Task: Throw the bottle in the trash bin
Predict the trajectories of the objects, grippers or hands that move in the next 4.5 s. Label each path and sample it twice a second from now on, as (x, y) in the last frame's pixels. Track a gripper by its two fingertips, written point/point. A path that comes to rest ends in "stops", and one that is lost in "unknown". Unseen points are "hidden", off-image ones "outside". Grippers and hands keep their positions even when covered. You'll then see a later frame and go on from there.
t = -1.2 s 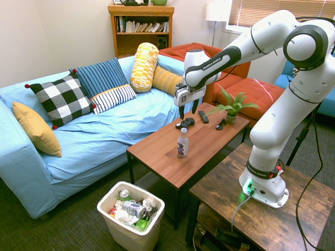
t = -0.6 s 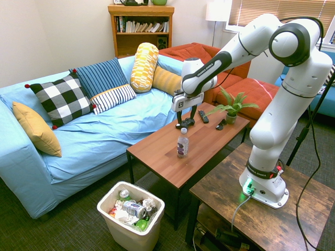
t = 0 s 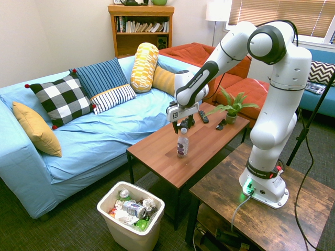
clear plastic bottle with purple label: (183, 143) (183, 143) (183, 143) (184, 143) (172, 135) (142, 150) (129, 168) (126, 185) (123, 198) (121, 203)
robot gripper: (176, 133)/(189, 129) (178, 135)/(191, 130) (179, 136)/(191, 131) (183, 135)/(189, 132) (170, 129)/(176, 126) (140, 144)/(146, 140) (126, 164)/(132, 159) (122, 182)/(128, 176) (120, 193)/(129, 184) (120, 193)/(132, 182)

